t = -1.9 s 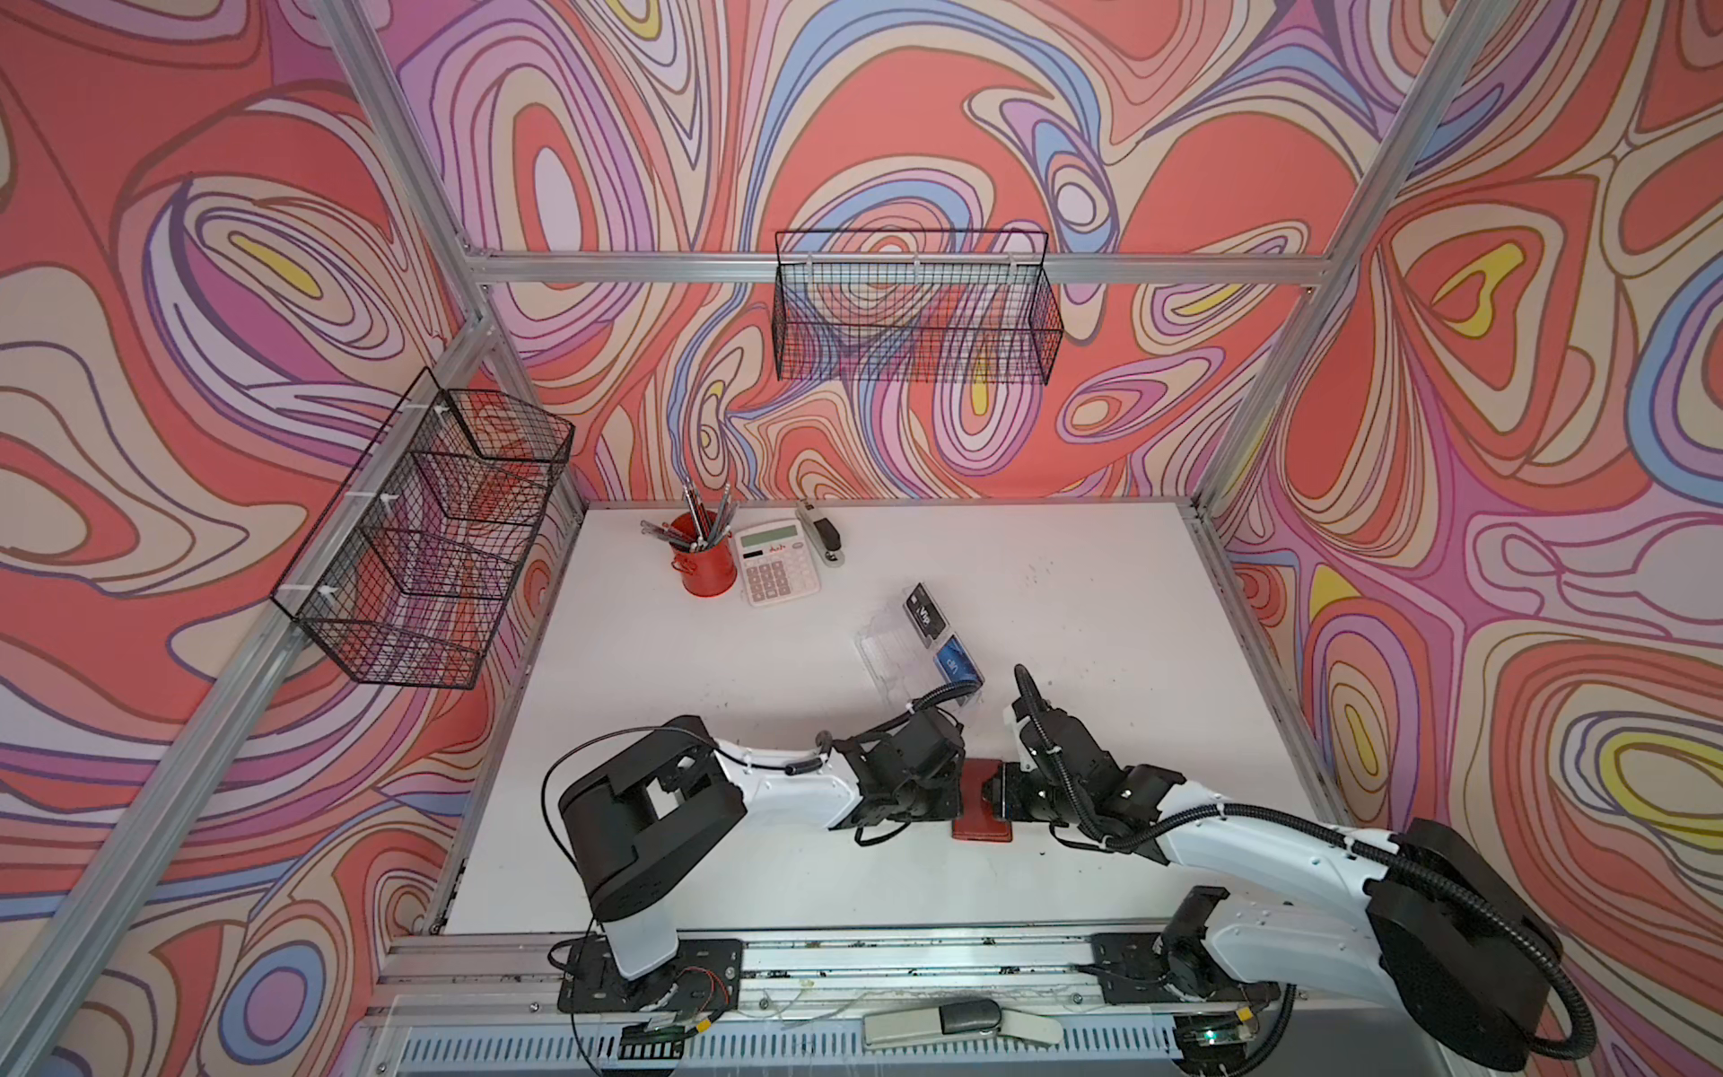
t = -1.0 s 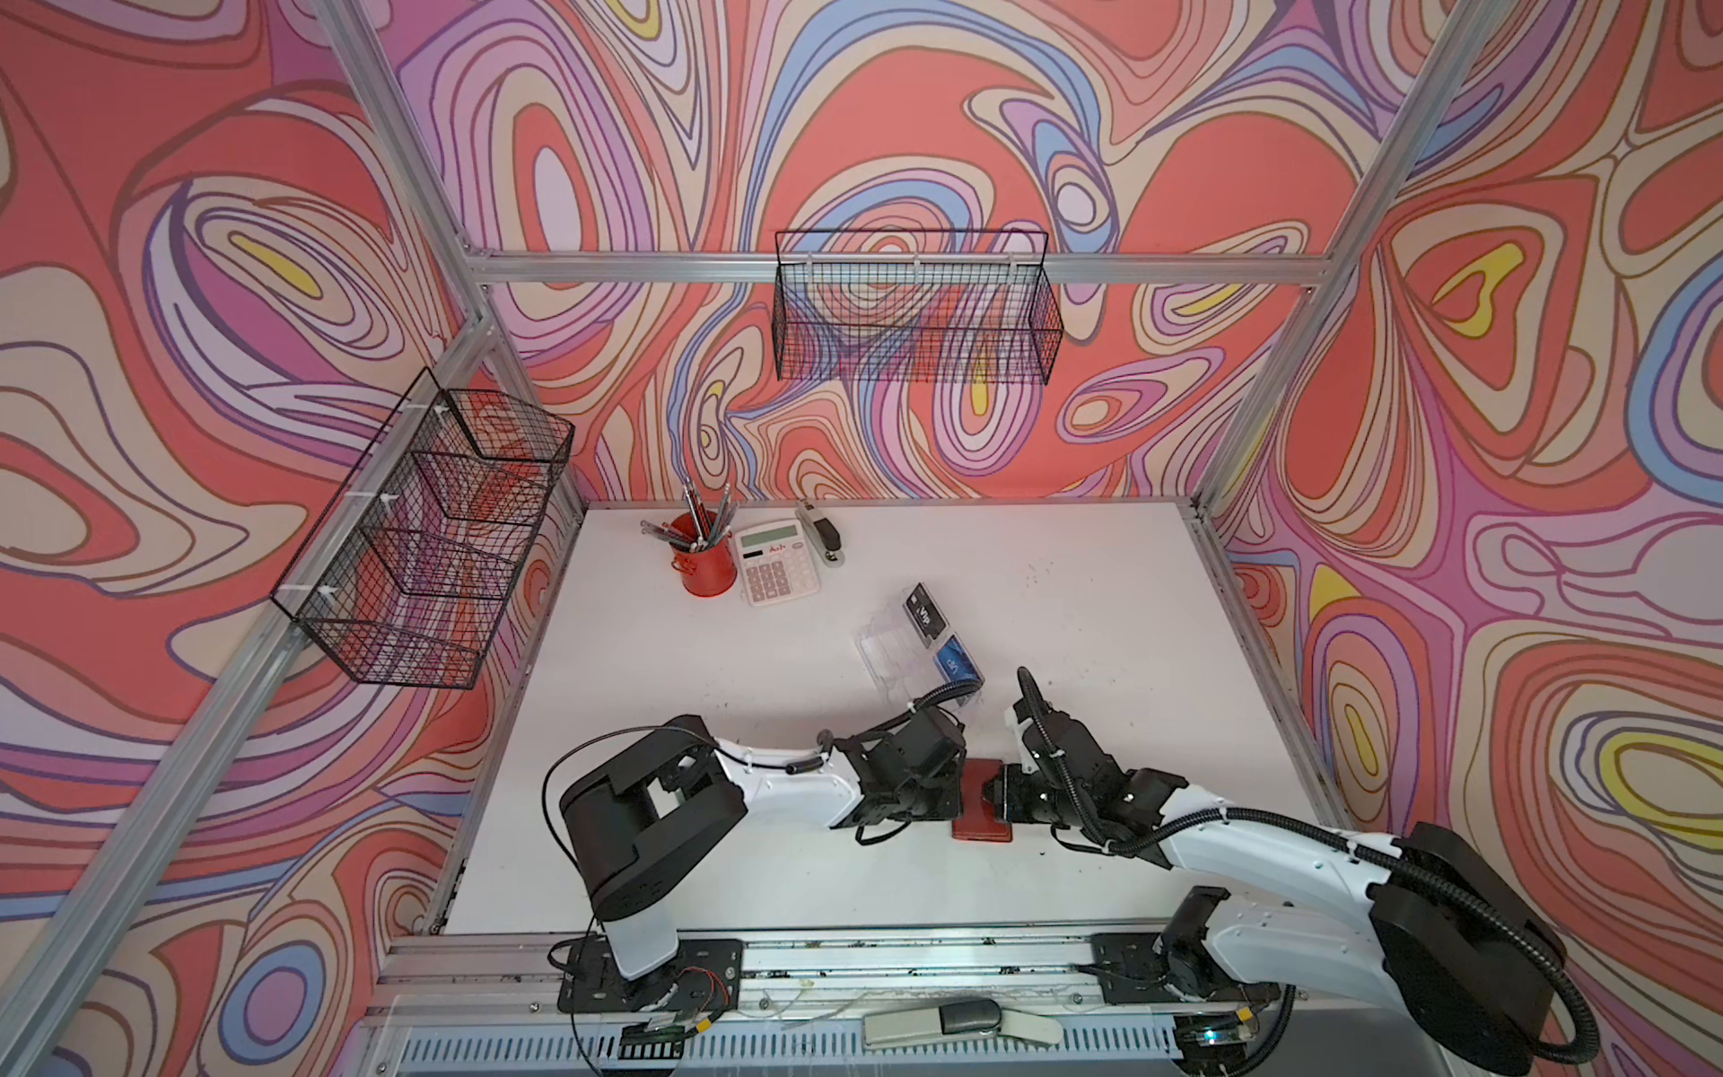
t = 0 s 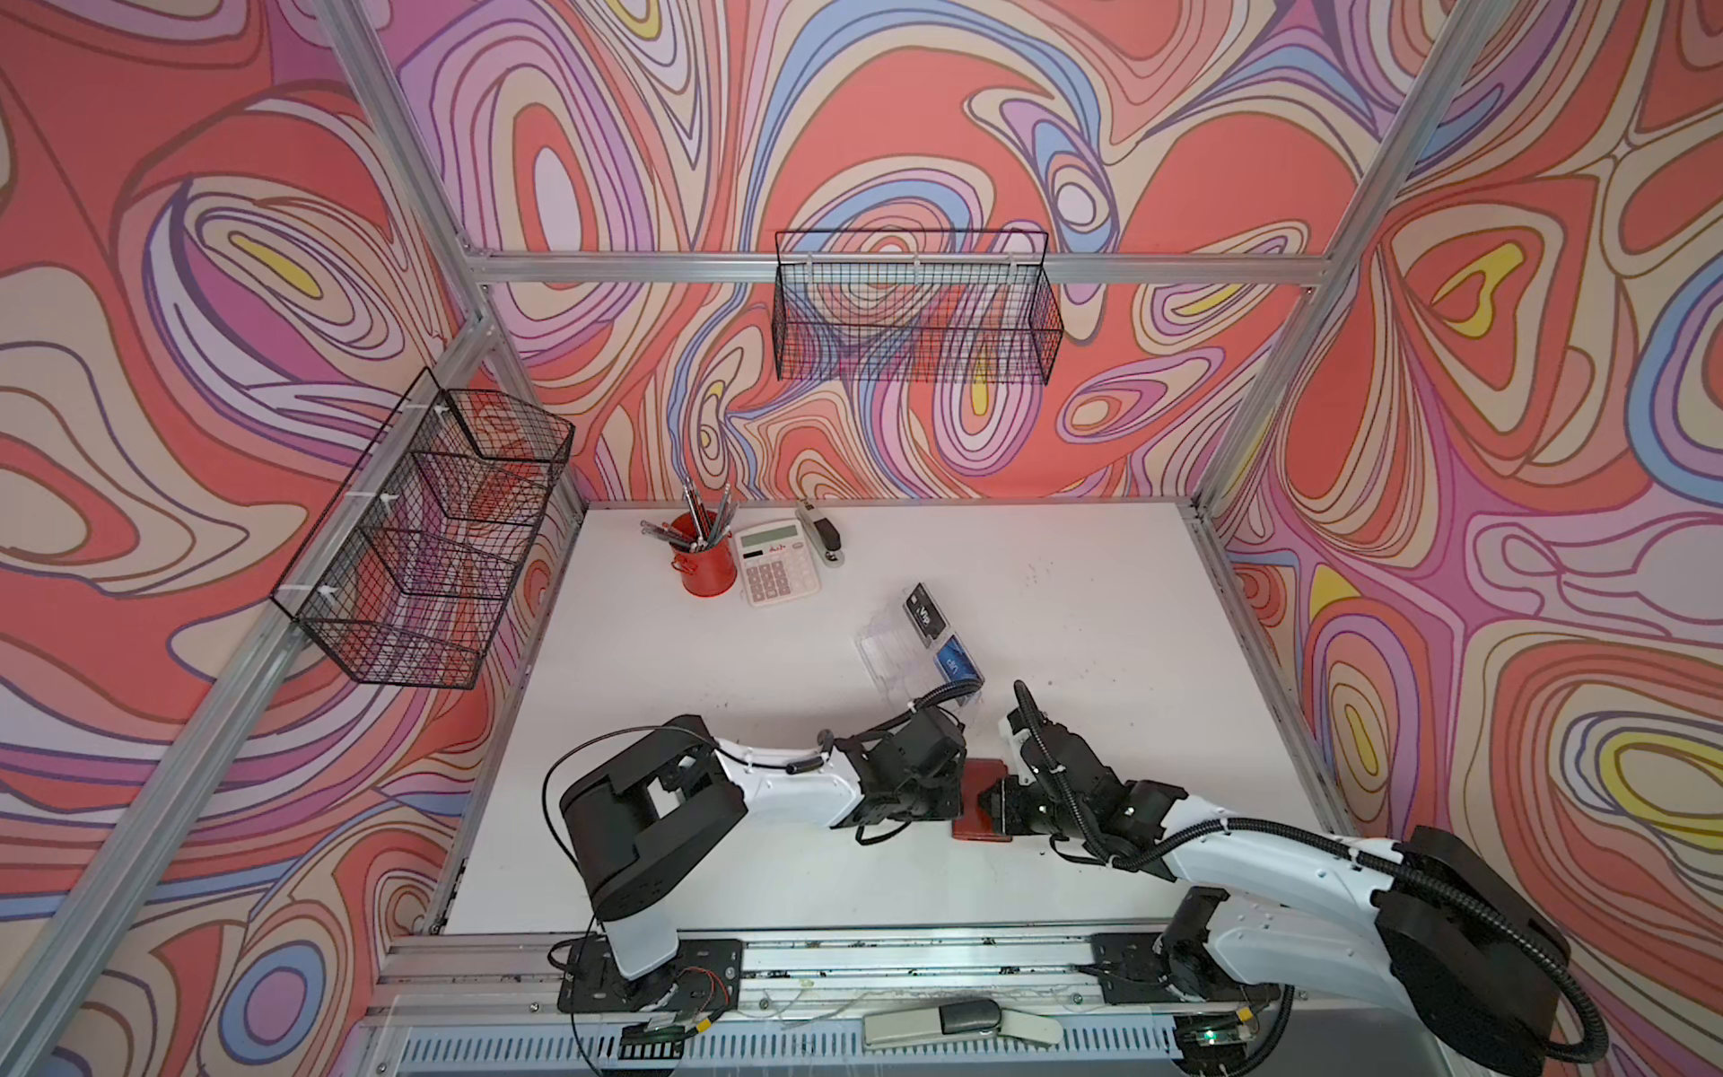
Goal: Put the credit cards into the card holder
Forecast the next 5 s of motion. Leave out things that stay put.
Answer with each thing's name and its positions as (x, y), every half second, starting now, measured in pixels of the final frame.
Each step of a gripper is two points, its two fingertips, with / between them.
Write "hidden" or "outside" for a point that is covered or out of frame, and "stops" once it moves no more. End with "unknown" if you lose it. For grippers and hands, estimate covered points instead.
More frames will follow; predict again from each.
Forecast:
robot's right gripper: (980, 800)/(980, 800) (984, 799)/(984, 799) (985, 790)/(985, 790) (986, 789)/(986, 789) (985, 793)/(985, 793) (984, 794)/(984, 794) (981, 797)/(981, 797) (975, 791)/(977, 791) (984, 753)/(1000, 754) (989, 799)/(1015, 798) (995, 787)/(1010, 788)

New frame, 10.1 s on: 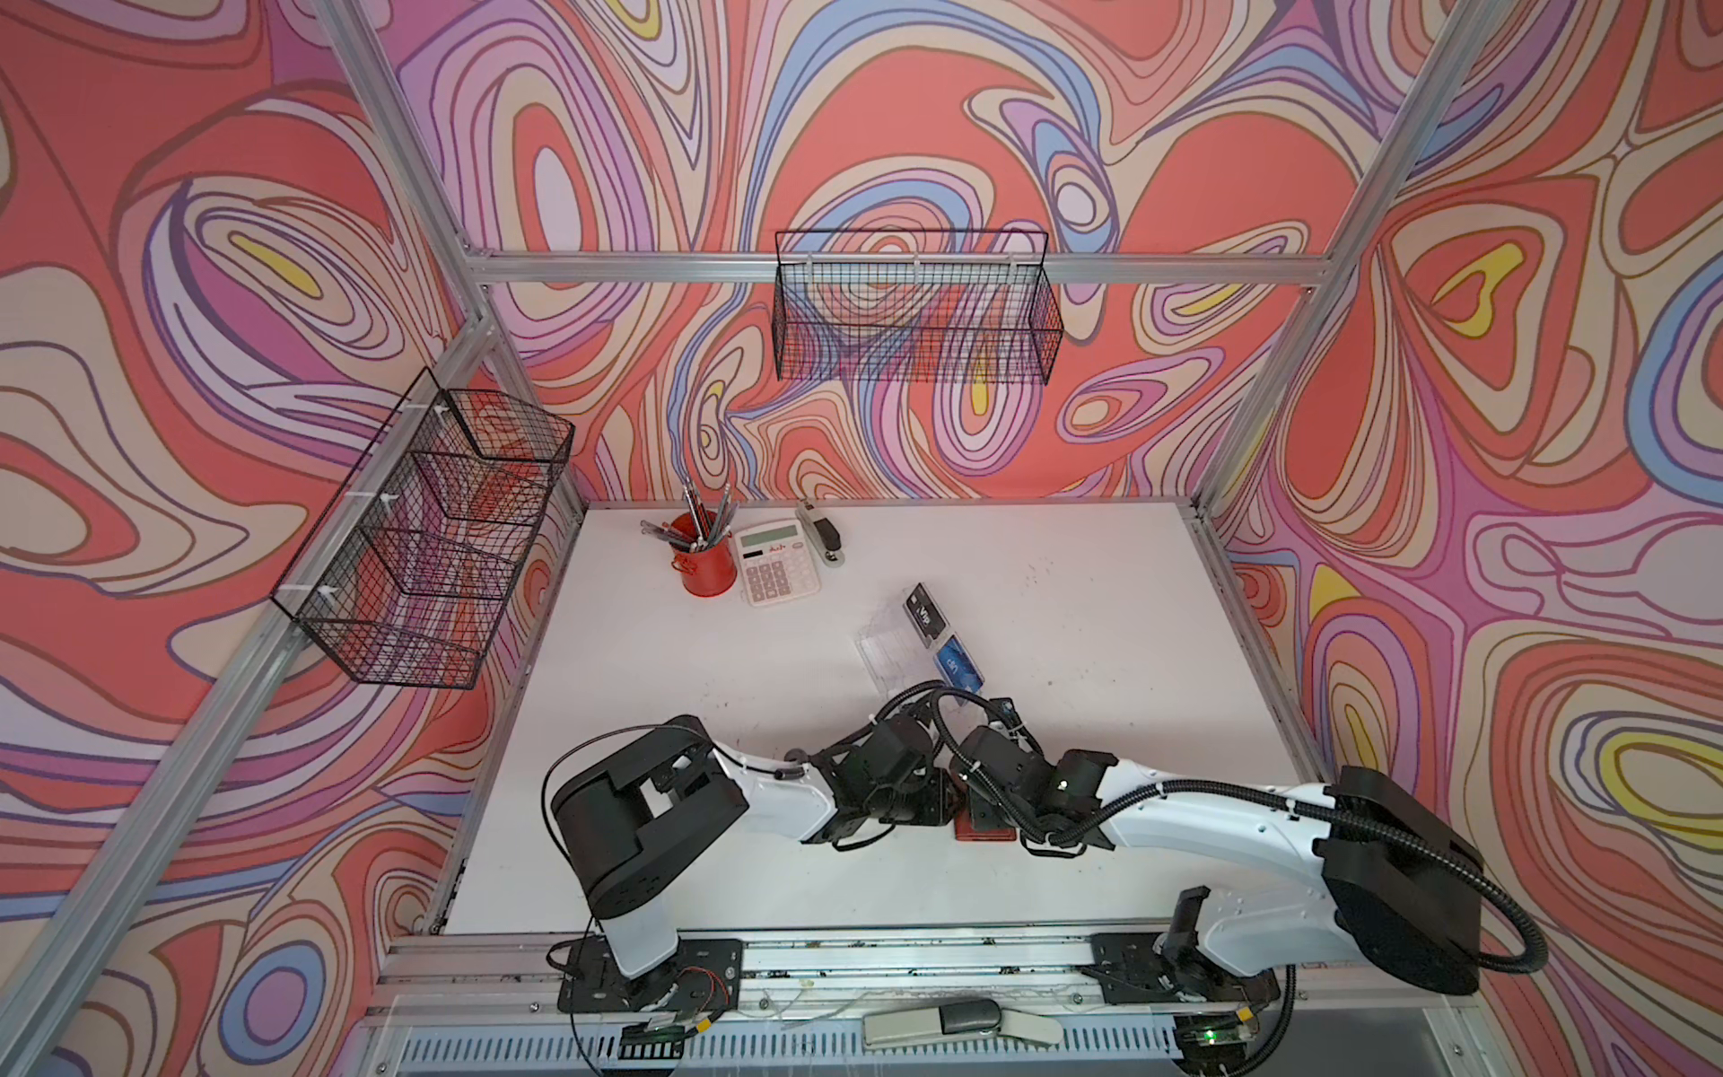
robot's right gripper: (987, 791)/(987, 791) (981, 788)/(981, 788) (978, 790)/(978, 790) (978, 793)/(978, 793) (985, 796)/(992, 797) (1002, 771)/(1013, 772) (1022, 806)/(1031, 807) (1016, 787)/(1042, 789) (1010, 808)/(1030, 808) stops

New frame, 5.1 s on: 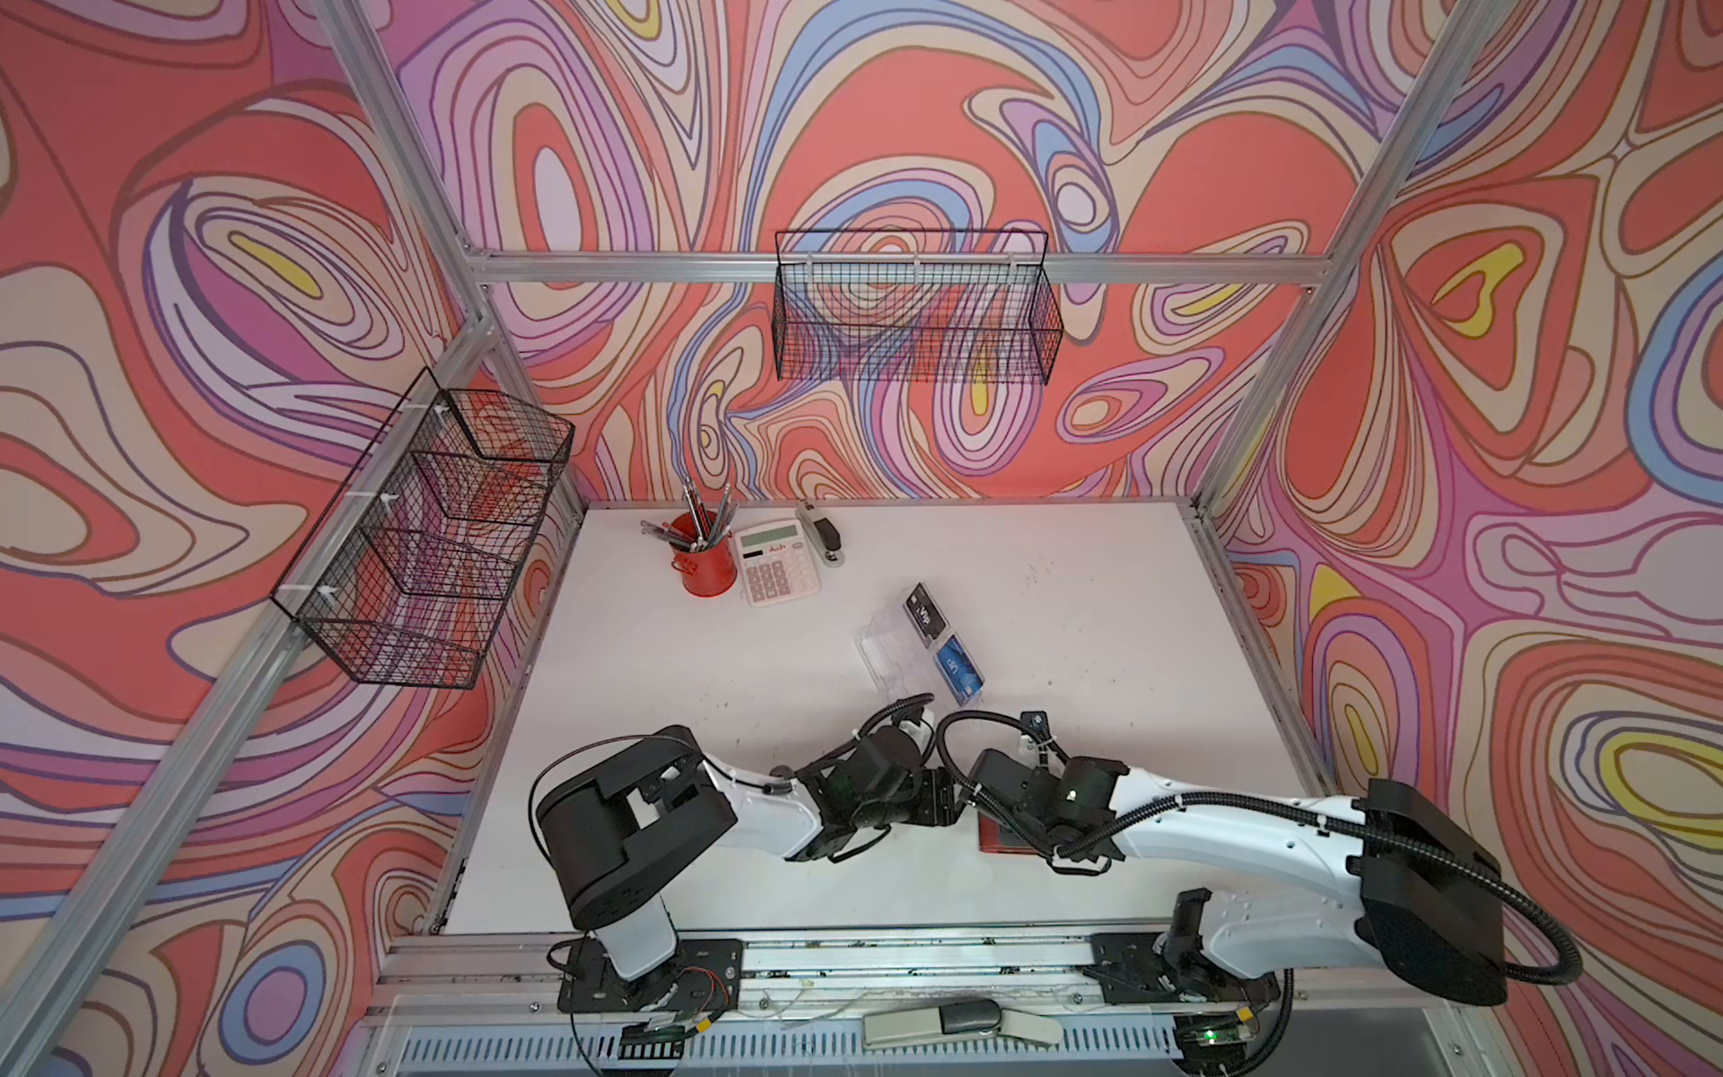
robot's right gripper: (1023, 805)/(1037, 805) (1034, 806)/(1034, 806) (1022, 802)/(1022, 802) (1020, 799)/(1023, 799) (1022, 798)/(1022, 798) (1010, 798)/(1010, 798) (1003, 800)/(1003, 800) (1000, 801)/(1000, 801) stops

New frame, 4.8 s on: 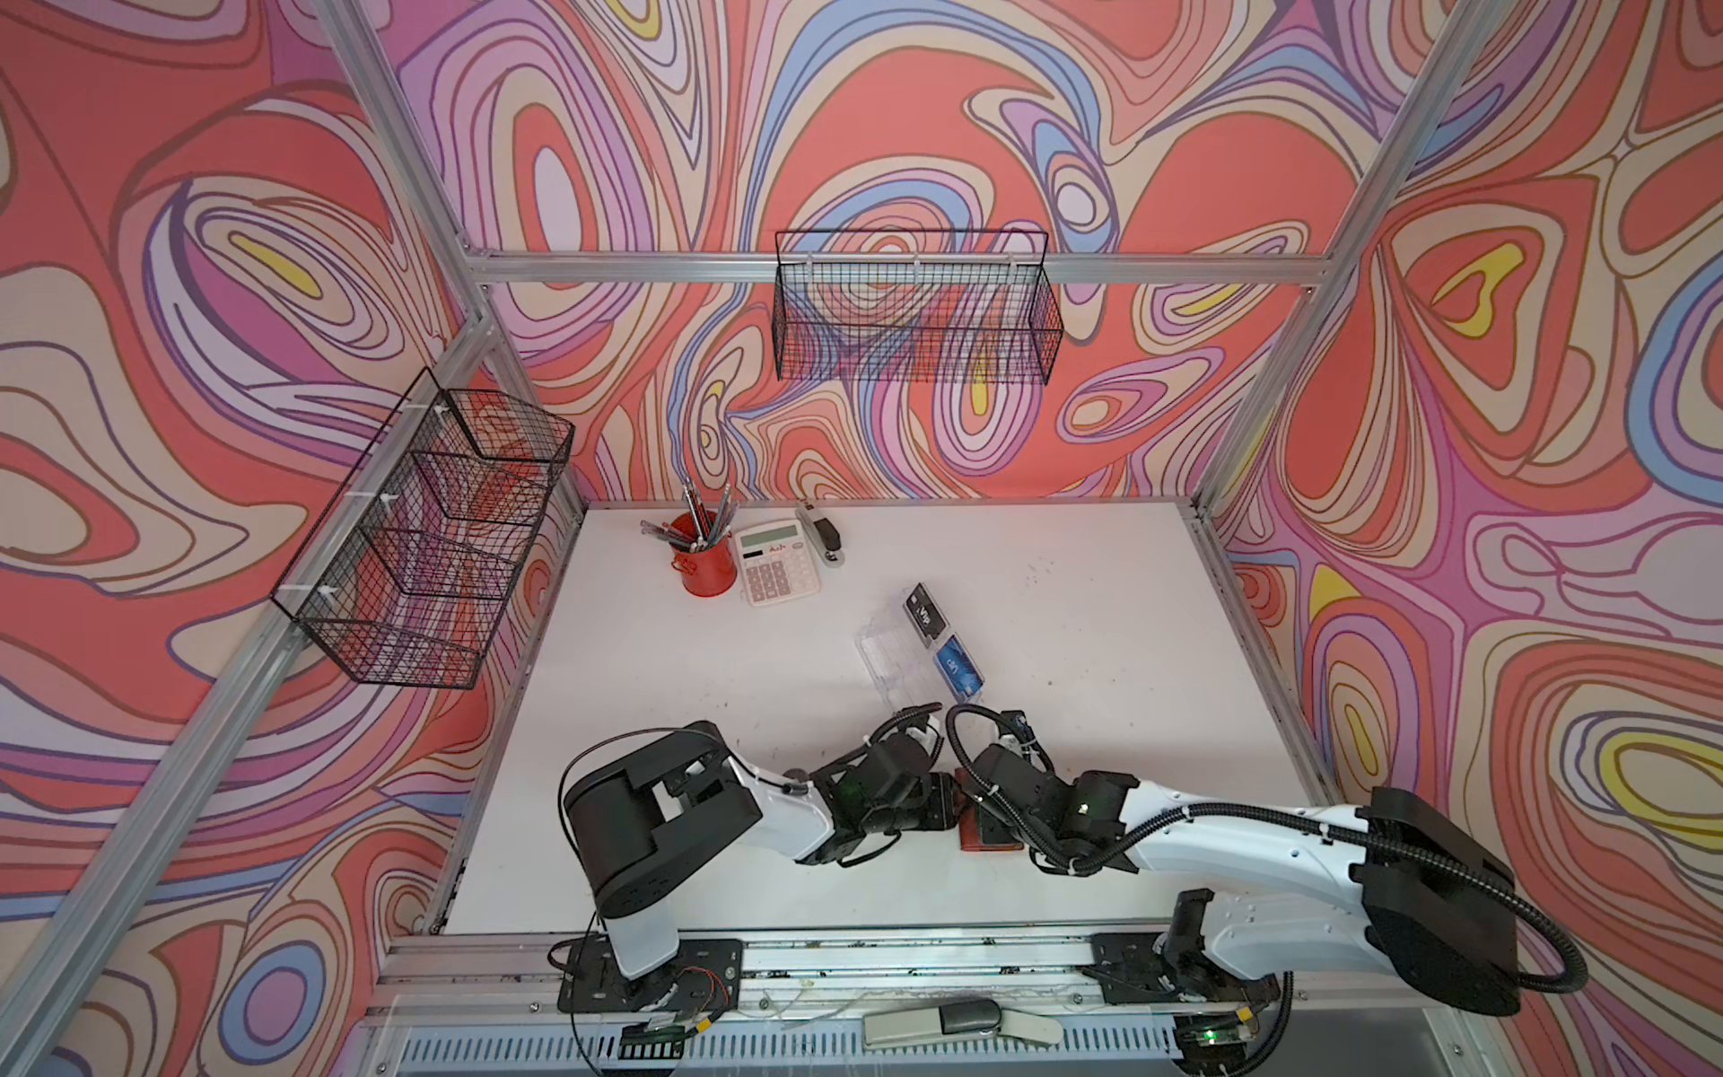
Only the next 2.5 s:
robot's left gripper: (958, 802)/(972, 802) (958, 802)/(972, 802) (958, 802)/(972, 802) (954, 798)/(968, 797) (834, 665)/(879, 661) (651, 670)/(697, 663)
robot's right gripper: (990, 801)/(990, 801) (988, 799)/(988, 799) (987, 802)/(987, 802) (974, 792)/(980, 794) (1032, 613)/(1101, 635) (1097, 658)/(1161, 671)

